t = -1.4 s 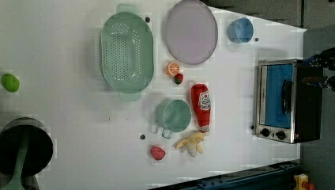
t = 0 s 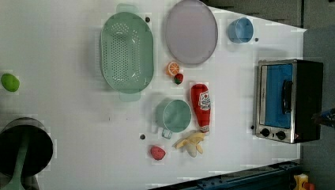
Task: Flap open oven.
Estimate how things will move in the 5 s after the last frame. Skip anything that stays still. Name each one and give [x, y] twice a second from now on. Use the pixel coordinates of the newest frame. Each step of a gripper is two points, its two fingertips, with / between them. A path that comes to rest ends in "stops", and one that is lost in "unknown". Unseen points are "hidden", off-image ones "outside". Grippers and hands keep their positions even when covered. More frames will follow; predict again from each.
blue toaster oven door with black handle: [277, 96] [277, 96] [277, 96] [277, 96] [277, 96] [276, 96] [272, 96] [261, 95] [250, 95] stops
robot gripper: [312, 119]/[312, 116] [308, 112]/[308, 109] [304, 106]/[304, 103] [298, 103]/[298, 101] [292, 102]/[292, 99] [285, 101]/[285, 98] [276, 100]/[276, 97] [256, 99]/[256, 97] [243, 100]/[243, 97] [242, 97]/[242, 95] [261, 86]/[261, 83]

